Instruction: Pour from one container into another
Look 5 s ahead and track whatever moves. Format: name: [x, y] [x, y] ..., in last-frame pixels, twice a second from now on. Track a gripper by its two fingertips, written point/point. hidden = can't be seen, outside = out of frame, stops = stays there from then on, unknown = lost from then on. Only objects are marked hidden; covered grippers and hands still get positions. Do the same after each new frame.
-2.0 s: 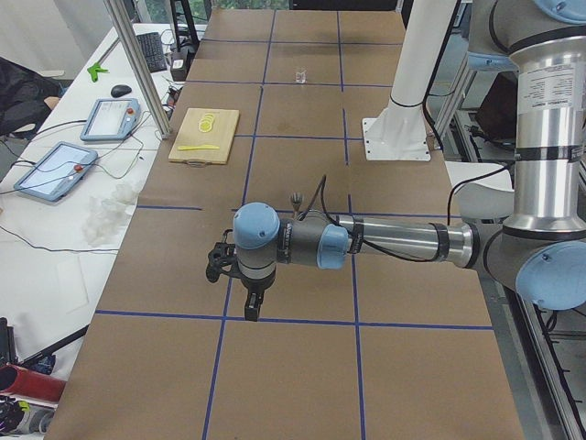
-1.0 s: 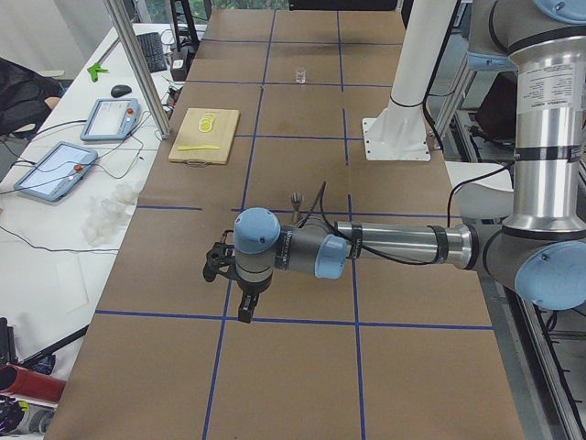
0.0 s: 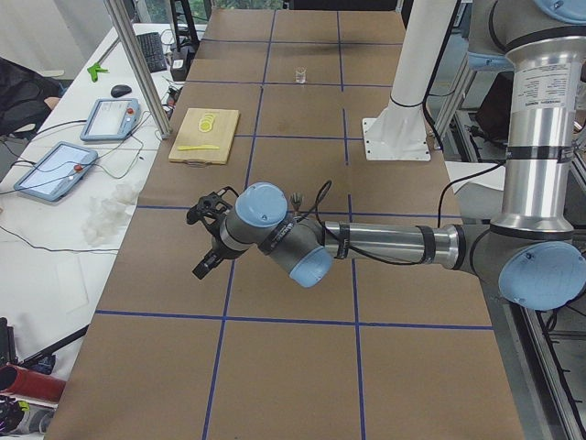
robot's left gripper: [201, 272]/[225, 249] [199, 239]/[225, 220] [214, 209]/[233, 189] [240, 190]/[255, 170] [254, 186]/[266, 166] [275, 199]/[282, 179] [289, 205]/[296, 184] [293, 210]/[299, 189] [293, 213]/[298, 193] [292, 215]/[298, 195] [292, 217]/[298, 198]

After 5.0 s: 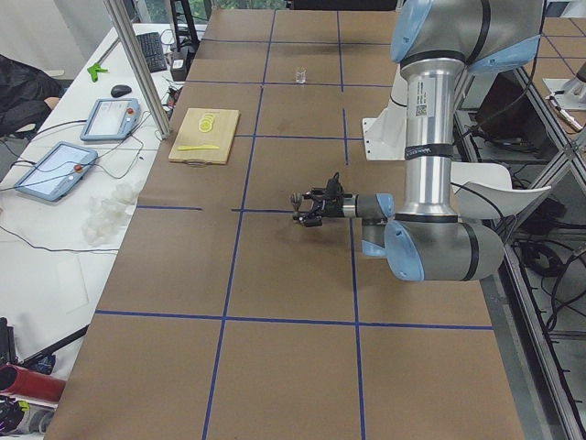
steel jigger: [297, 207] [297, 207] [297, 207] [297, 207] [297, 207] [296, 206] [295, 203] [294, 196] [292, 183] hidden hidden
robot's left gripper: [292, 217]/[298, 198] [294, 219]/[300, 201] [293, 217]/[299, 201] [292, 217]/[298, 201] [292, 217]/[297, 202] [292, 212]/[293, 208] [291, 210]/[293, 206] [291, 200]/[293, 196] [285, 184]/[288, 181] [279, 163]/[284, 162] [274, 131]/[279, 131]

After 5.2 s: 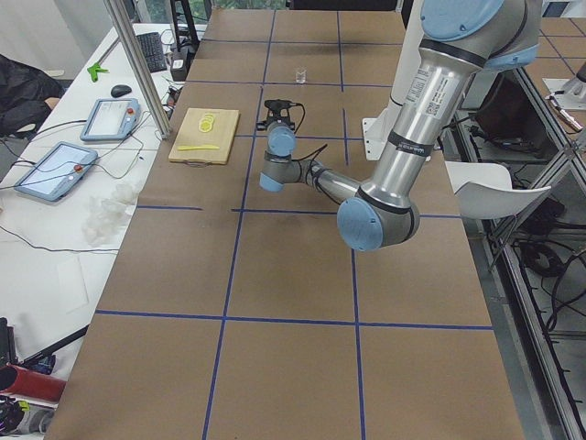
robot's left gripper: [271, 124]/[277, 124] [274, 109]/[279, 110] [279, 103]/[284, 103] stops
robot's right gripper: [287, 9]/[285, 2] [288, 9]/[285, 2] [288, 9]/[285, 2] [286, 4]/outside [289, 18]/[291, 13] [293, 38]/[296, 31] [298, 44]/[300, 36] [299, 53]/[301, 45] [296, 65]/[298, 55] [297, 71]/[298, 61] [297, 75]/[298, 65]

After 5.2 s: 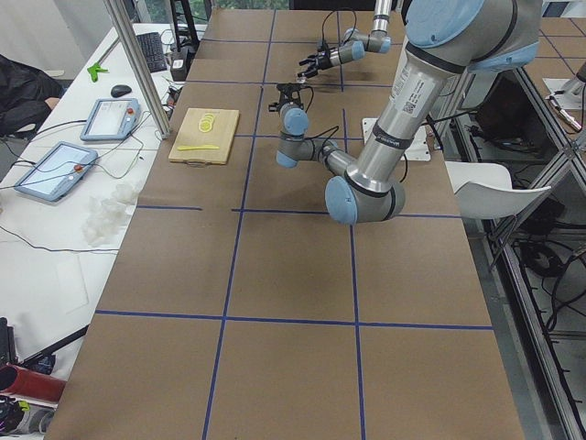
small clear glass: [300, 75] [300, 75] [300, 75] [300, 75] [300, 75] [300, 75] [300, 74] [298, 70] [293, 66] [289, 65] [284, 63]
robot's right gripper: [297, 76]/[298, 66] [296, 80]/[298, 69] [296, 80]/[298, 70] [296, 81]/[298, 70] [296, 81]/[298, 71] [297, 81]/[298, 73] [296, 79]/[297, 73] [295, 76]/[295, 70] [289, 68]/[289, 61] [284, 73]/[283, 66] [277, 72]/[275, 65]

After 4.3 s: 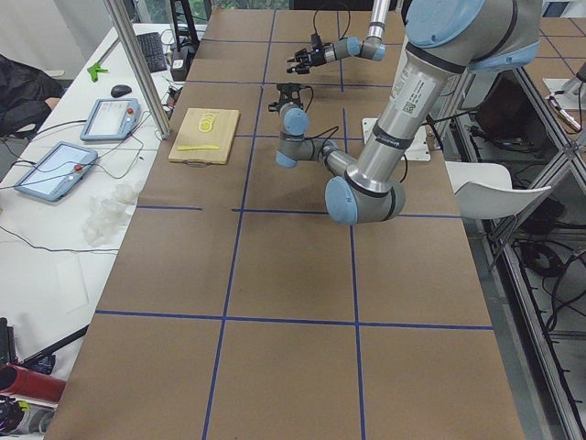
small clear glass: [290, 65] [285, 63] [280, 61] [278, 62] [279, 66] [280, 70] stops
robot's right gripper: [286, 71]/[286, 64] [279, 74]/[277, 67] [274, 69]/[272, 60] [274, 69]/[271, 59] [277, 74]/[275, 63] stops

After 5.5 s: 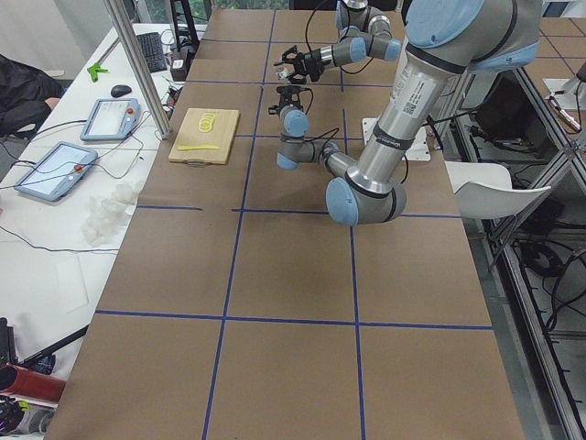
robot's right gripper: [277, 77]/[273, 65] [277, 77]/[272, 65] [276, 77]/[272, 65] [276, 77]/[272, 65] [276, 76]/[272, 64] [274, 73]/[270, 60] [276, 69]/[272, 58] [277, 67]/[275, 58] [278, 65]/[277, 58] [280, 67]/[280, 60] [281, 72]/[282, 67]

